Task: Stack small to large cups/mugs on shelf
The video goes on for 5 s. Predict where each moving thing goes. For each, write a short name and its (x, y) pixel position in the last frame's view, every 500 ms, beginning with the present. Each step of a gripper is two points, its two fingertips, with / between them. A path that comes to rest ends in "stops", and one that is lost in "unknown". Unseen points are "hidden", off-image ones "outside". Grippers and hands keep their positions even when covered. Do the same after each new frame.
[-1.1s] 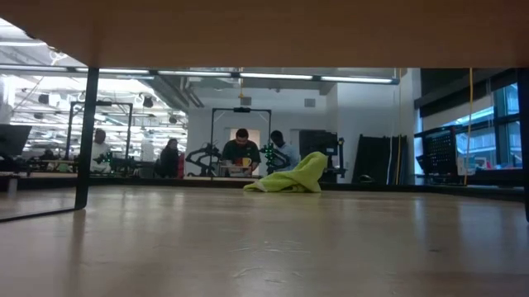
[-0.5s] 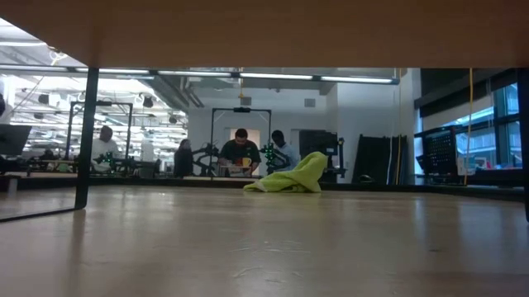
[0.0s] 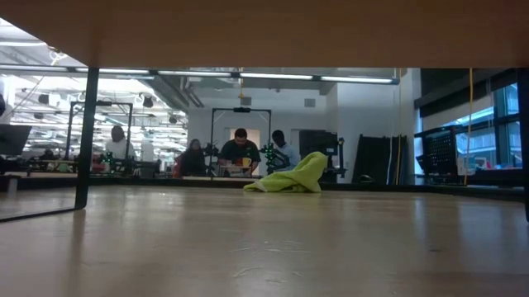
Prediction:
left gripper: outside outside outside outside (161, 52)/(157, 51) (161, 69)/(158, 67) (156, 92)/(153, 90) (152, 112)/(149, 109) (151, 125)/(149, 122) (152, 126)/(150, 123) (149, 134)/(146, 130)

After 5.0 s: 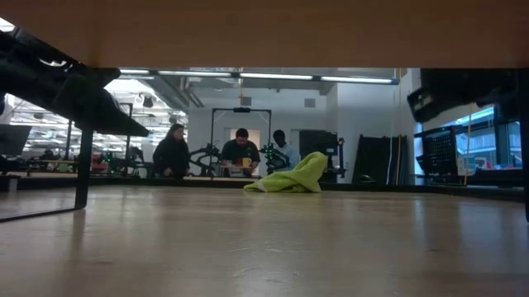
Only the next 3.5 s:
right gripper: (416, 119)/(410, 101) (411, 159)/(412, 151) (409, 166)/(412, 160) stops

